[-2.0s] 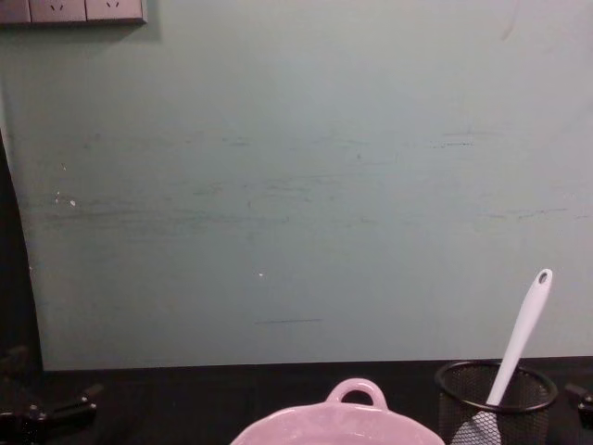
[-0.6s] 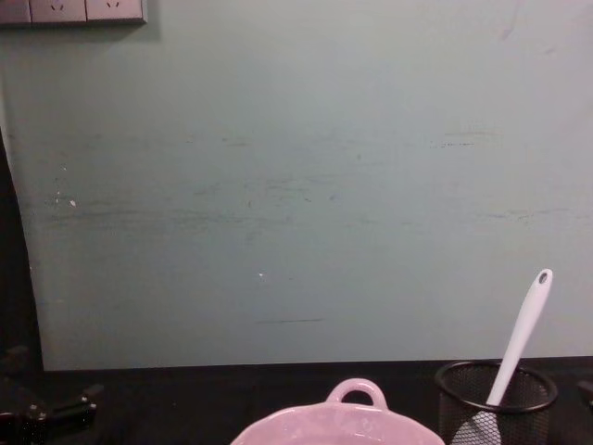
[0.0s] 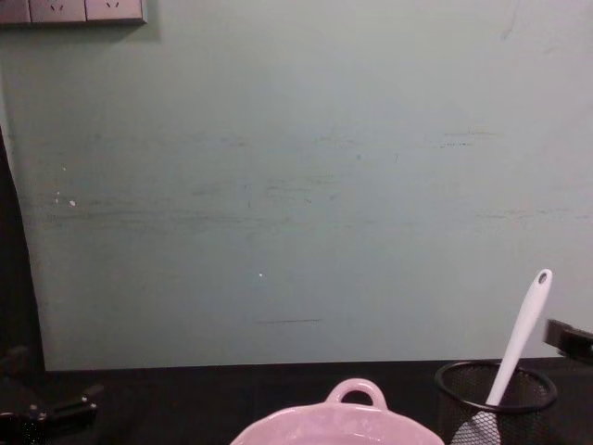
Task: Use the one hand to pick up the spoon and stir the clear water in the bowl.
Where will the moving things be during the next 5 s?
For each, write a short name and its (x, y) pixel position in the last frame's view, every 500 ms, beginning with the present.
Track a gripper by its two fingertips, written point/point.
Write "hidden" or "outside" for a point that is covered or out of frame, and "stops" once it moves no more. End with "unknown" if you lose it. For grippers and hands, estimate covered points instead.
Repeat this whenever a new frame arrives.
white silicone spatula: (500, 385) (500, 385) (500, 385) (500, 383) (498, 364) (489, 317) (493, 302) (497, 287) (464, 273) (385, 307) (340, 355)
robot's right gripper: (553, 331)/outside (505, 294)/(559, 319) (506, 288)/(544, 313) (522, 287)/(536, 296) (522, 264)/(529, 267) (476, 204)/(483, 204) (471, 195)/(478, 194) (471, 195)/(478, 194) (466, 106)/(474, 106) (363, 166)/(370, 165) (322, 253)/(329, 251)

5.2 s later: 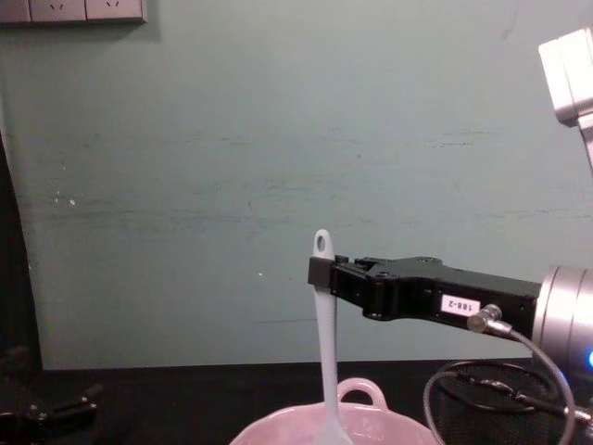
white silicone spatula: (330, 378) (327, 376) (340, 363) (322, 369) (305, 375) (322, 371) (343, 377) (318, 385) (315, 375) (332, 360) (319, 362)
robot's right gripper: (316, 268)/(324, 266) (297, 269)/(305, 267) (329, 260)/(336, 258) (343, 274)/(350, 271) (291, 278)/(299, 275) (305, 264)/(313, 263) (342, 275)/(349, 273) (305, 275)/(313, 273) (288, 268)/(296, 266) (338, 263)/(345, 261) (336, 279)/(344, 277)

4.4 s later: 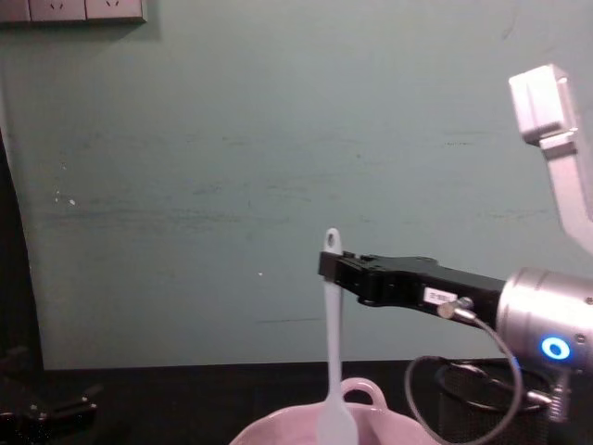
white silicone spatula: (335, 360) (322, 362) (309, 364) (307, 364) (344, 362) (343, 373) (296, 373) (295, 376) (306, 378) (317, 381) (286, 376)
robot's right gripper: (327, 261)/(335, 260) (345, 273)/(353, 271) (292, 276)/(300, 274) (298, 259)/(305, 258) (341, 260)/(348, 259) (338, 263)/(345, 261) (281, 266)/(289, 264) (299, 256)/(307, 255) (350, 261)/(358, 259) (321, 268)/(329, 266) (279, 268)/(287, 266)

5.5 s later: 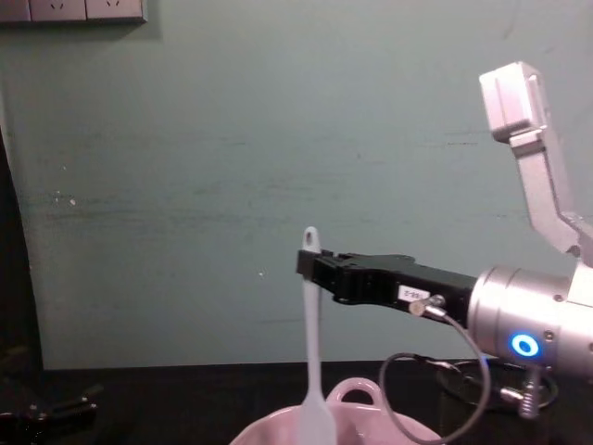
white silicone spatula: (314, 361) (365, 367) (325, 390) (295, 380) (320, 371) (332, 381) (333, 336) (380, 223) (428, 220) (462, 257) (487, 321)
robot's right gripper: (306, 259)/(313, 258) (355, 264)/(362, 262) (314, 281)/(322, 278) (278, 270)/(286, 268) (320, 268)/(327, 266) (321, 270)/(329, 268) (327, 225)/(335, 224) (387, 106)/(396, 106) (421, 97)/(429, 98) (499, 145)/(508, 146) (518, 218)/(525, 220)

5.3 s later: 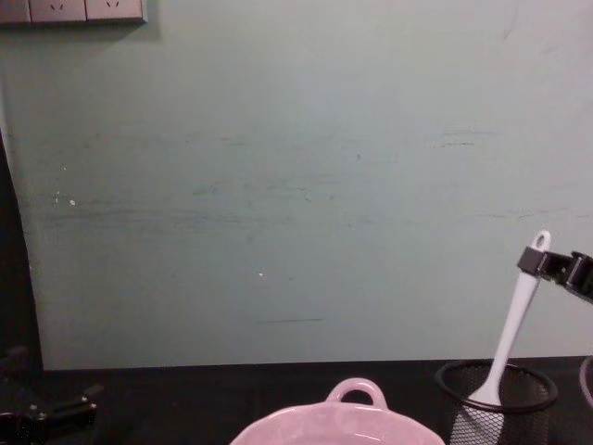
white silicone spatula: (501, 360) (507, 380) (513, 389) stops
robot's right gripper: (528, 258)/(535, 262) (542, 284)/(548, 288) (543, 297)/(553, 305) (540, 299)/(572, 324) (581, 319)/outside outside (591, 387)/outside stops

